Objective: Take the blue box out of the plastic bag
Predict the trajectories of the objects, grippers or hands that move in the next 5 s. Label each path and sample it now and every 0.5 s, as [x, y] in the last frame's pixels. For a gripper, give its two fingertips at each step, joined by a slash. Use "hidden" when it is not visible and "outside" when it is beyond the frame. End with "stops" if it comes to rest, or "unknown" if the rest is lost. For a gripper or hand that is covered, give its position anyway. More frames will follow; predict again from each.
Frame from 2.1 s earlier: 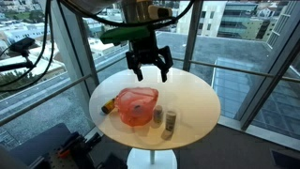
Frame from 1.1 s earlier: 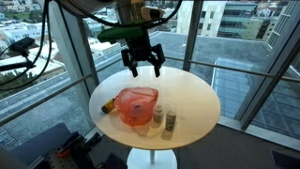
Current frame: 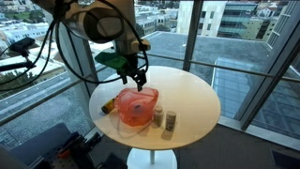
gripper: [139, 91]/[126, 84] [138, 91]/[126, 83] [137, 96]/[125, 88] [136, 102]/[124, 94] [138, 104]/[126, 97] [143, 105]/[131, 98] stops

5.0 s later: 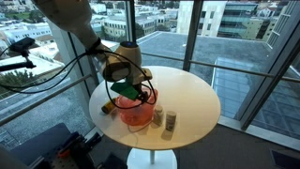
gripper: [142, 105]/[130, 98] [141, 103]/[129, 97] [143, 102]/[131, 96] [145, 105]/[133, 98] [147, 107]/[135, 100] [146, 108]/[134, 101] [144, 109]/[132, 102] [142, 110]/[131, 103] stops

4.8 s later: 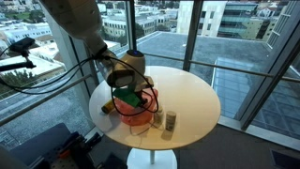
blue box: [137, 108] [137, 108] [137, 108] [137, 107] [136, 105] [136, 101] [136, 97] [135, 94] [134, 96] [133, 101] [132, 104]
red plastic bag: [136, 107] [136, 107] [136, 107] [137, 106] [137, 105] [138, 104] [137, 101] [136, 99] [138, 98] [141, 98] [141, 99]
gripper: [141, 111]/[129, 104] [141, 113]/[129, 106] [139, 114]/[130, 108] [139, 114]/[131, 109] [141, 110]/[133, 105] [141, 106]/[133, 101] [142, 99]/[133, 94] [140, 93]/[131, 89] [140, 98]/[130, 94] [139, 104]/[129, 99] [138, 108]/[127, 104]

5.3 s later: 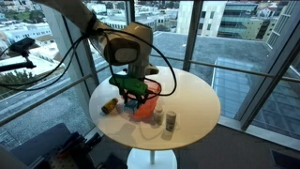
blue box: [131, 105] [131, 108] [133, 112] [134, 117] [135, 118] [137, 117] [139, 114] [138, 114] [136, 117] stops
red plastic bag: [141, 100] [142, 100] [142, 99] [141, 99] [141, 98] [142, 95] [142, 92] stops
gripper: [137, 108]/[126, 103] [138, 110]/[126, 105] [138, 115]/[127, 110] [140, 121]/[129, 116] [139, 123]/[129, 118] [142, 119]/[132, 115] [145, 113]/[135, 109] [144, 115]/[134, 111] [141, 119]/[131, 115] [144, 118]/[129, 113] [148, 115]/[133, 110]

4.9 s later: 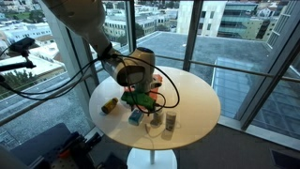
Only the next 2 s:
gripper: [148, 116]/[133, 111] [144, 111]/[130, 104] [143, 101]/[129, 94] [143, 87]/[127, 81] [143, 78]/[126, 73]

